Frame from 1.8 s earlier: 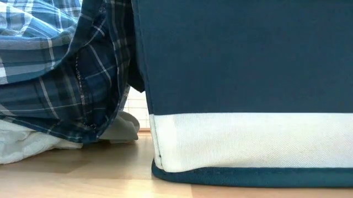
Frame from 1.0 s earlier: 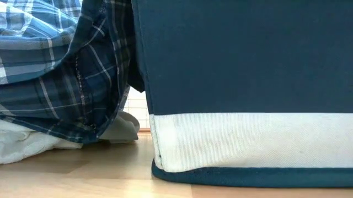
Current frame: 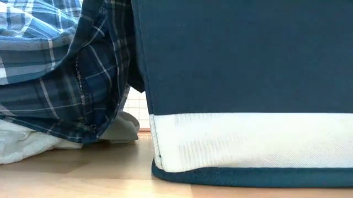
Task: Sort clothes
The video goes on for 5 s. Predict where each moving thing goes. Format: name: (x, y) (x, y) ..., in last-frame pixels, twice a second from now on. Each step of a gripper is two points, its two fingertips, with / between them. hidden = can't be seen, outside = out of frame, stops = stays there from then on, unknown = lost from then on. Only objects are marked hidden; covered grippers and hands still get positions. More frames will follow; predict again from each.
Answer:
blue plaid shirt: (63, 69) (63, 69) (63, 69) (63, 69) (63, 69) (63, 69) (63, 69) (63, 69) (65, 70) (70, 77) (59, 65)
white mesh laundry basket: (138, 70) (136, 73) (135, 75) (133, 78) (130, 82) stops

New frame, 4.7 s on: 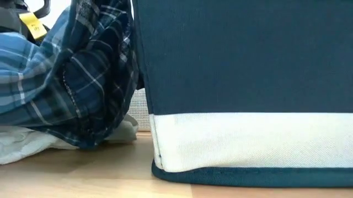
blue plaid shirt: (73, 80) (50, 55) (33, 31) (46, 22) (59, 62) (53, 65) (52, 66) (52, 66) (52, 66) (58, 61) (88, 29)
white towel: (45, 127) (44, 122) (43, 118) stops
white garment with elastic band: hidden hidden (96, 53) (133, 89) (138, 102) (137, 106) stops
black robot gripper: (22, 88)/(36, 88) outside outside outside outside outside outside outside (10, 49)/(20, 47) (40, 74)/(51, 74) outside

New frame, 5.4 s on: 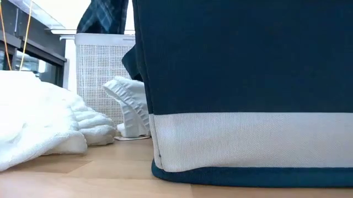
blue plaid shirt: (105, 21) (115, 43) (115, 44) (118, 45) (131, 50) hidden hidden hidden hidden hidden hidden
navy and white fabric hamper: (247, 91) (247, 91) (247, 91) (247, 91) (248, 91) (250, 95) stops
black robot gripper: outside (133, 36)/(141, 36) (121, 15)/(124, 15) (110, 35)/(118, 34) (150, 42)/(155, 39) (149, 57)/(155, 55) (152, 53)/(157, 51) (147, 36)/(153, 34) (150, 38)/(156, 36) (148, 26)/(154, 24) (140, 42)/(146, 40)

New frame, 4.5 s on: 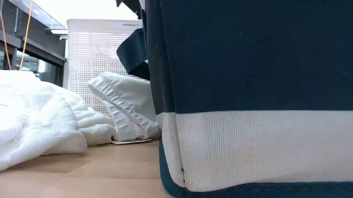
white garment with elastic band: (132, 106) (132, 106) (132, 106) (132, 106) (132, 106) (121, 106) (121, 106) (121, 106) (121, 106) (121, 108) (120, 111)
white mesh laundry basket: (129, 76) (129, 76) (129, 76) (129, 76) (129, 76) (125, 74) (125, 74) (125, 74) (122, 73) (124, 75) (137, 81)
black robot gripper: (148, 26)/(154, 24) (140, 42)/(146, 40) (131, 57)/(137, 55) (131, 58)/(137, 56) (137, 55)/(143, 53) (146, 47)/(153, 44) (146, 33)/(153, 31) outside (104, 30)/(110, 28) (99, 41)/(105, 39) (113, 39)/(119, 36)

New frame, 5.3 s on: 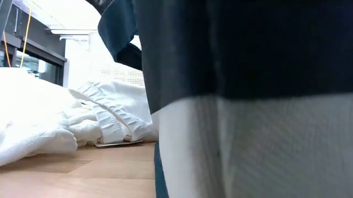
black robot gripper: (120, 28)/(126, 25) outside outside outside outside outside (1, 61)/(8, 59) outside outside (102, 10)/(104, 9) (111, 34)/(116, 32)

